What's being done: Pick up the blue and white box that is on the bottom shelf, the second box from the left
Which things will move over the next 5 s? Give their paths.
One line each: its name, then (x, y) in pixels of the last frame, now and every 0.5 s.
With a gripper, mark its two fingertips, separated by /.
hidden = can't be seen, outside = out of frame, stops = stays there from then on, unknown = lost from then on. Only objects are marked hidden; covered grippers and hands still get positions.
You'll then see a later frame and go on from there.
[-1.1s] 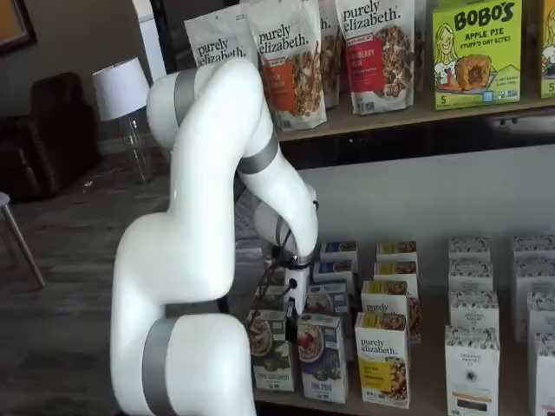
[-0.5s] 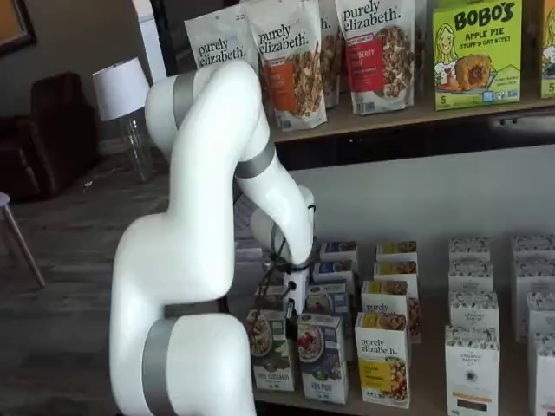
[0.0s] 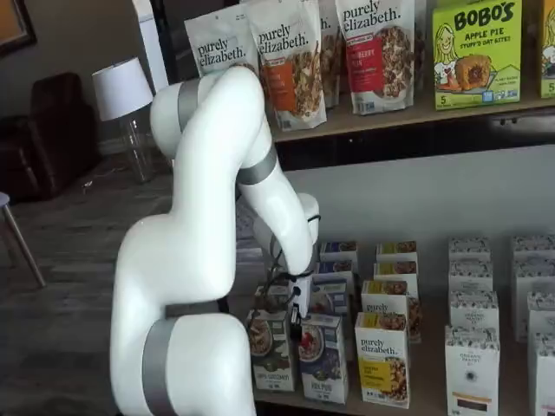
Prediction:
gripper: (296, 337)/(303, 307) (301, 335)/(307, 306) (307, 332)/(313, 304) (310, 335)/(316, 307) (311, 339)/(317, 313) (313, 343)/(318, 316) (314, 345)/(319, 318) (316, 345)/(320, 322) (316, 344)/(320, 323) (316, 342)/(319, 327) (313, 343)/(316, 327)

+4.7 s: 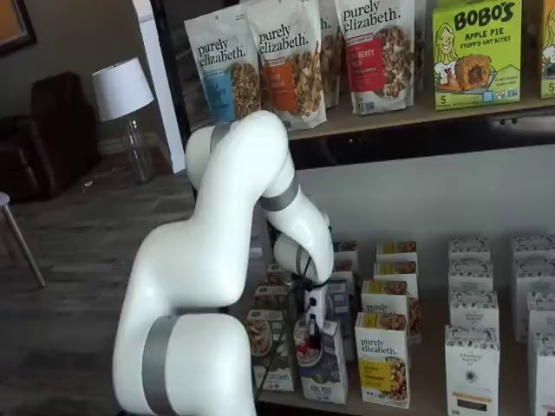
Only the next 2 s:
blue and white cereal box: (321, 361) (317, 361) (309, 361) (300, 360) (294, 358)
gripper: (316, 343)/(319, 327) (311, 342)/(315, 326) (304, 342)/(308, 326) (293, 340)/(297, 324) (283, 335)/(288, 319)

